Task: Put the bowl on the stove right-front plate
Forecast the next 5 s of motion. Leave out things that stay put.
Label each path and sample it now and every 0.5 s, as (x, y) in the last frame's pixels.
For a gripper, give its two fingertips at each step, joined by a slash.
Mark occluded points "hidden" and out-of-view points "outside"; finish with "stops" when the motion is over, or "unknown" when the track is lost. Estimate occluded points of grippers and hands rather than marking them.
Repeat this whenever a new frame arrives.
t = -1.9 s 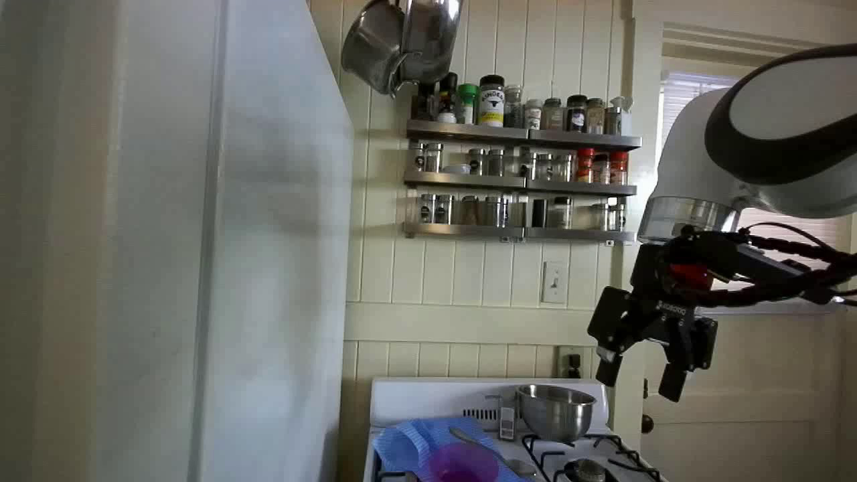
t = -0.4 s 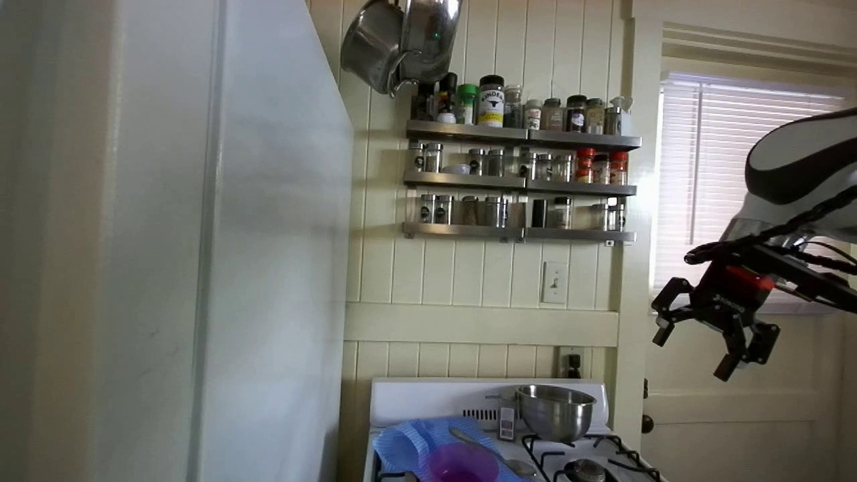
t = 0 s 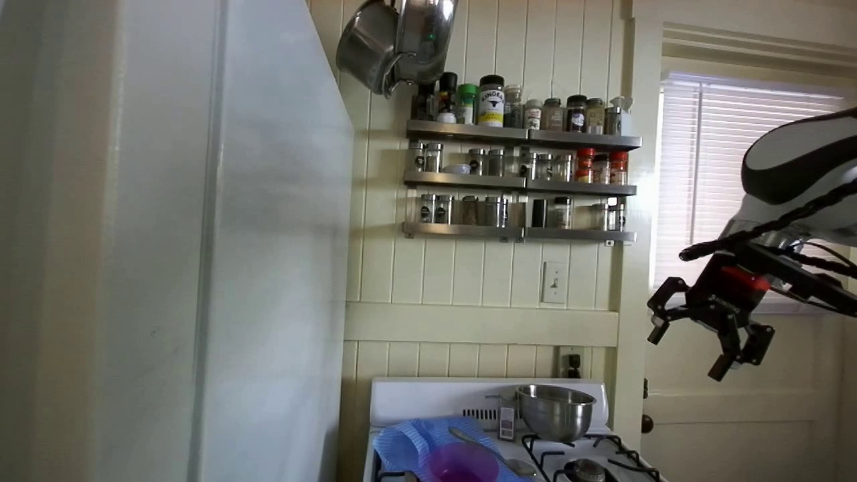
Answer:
gripper: (712, 379)/(654, 347) (686, 377)/(636, 341) (676, 376)/(628, 342) (677, 376)/(628, 341) (662, 372)/(617, 342) (628, 385)/(586, 360) (625, 373)/(585, 349) (606, 369)/(569, 346) (599, 384)/(561, 361) (606, 397)/(565, 374) (606, 396)/(566, 373)

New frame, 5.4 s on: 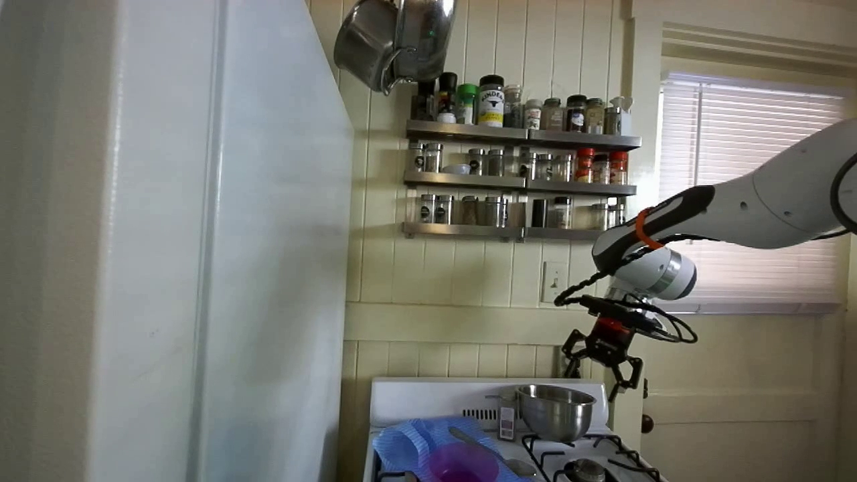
stainless steel bowl: (554, 412) (554, 412) (553, 411) (548, 411) (559, 418) (577, 424) (596, 427) (615, 441) (633, 455) (641, 465) (641, 471)
gripper: (610, 403)/(569, 381) (610, 421)/(571, 400) (591, 421)/(573, 412) (583, 421)/(579, 419) (595, 432)/(592, 430) (627, 451)/(624, 449) (640, 454)/(636, 451) (663, 475)/(659, 472) outside outside outside

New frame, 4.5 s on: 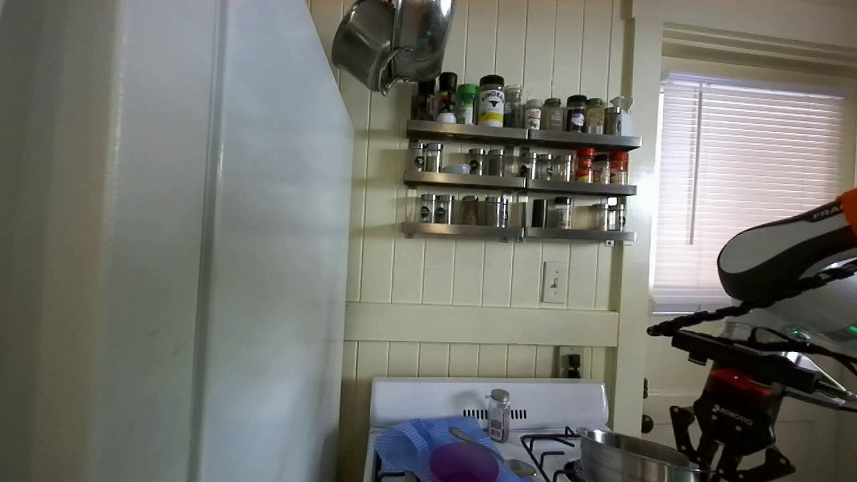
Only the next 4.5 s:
gripper: outside outside outside outside outside outside outside outside outside/(647, 472) (696, 479)/(646, 438)

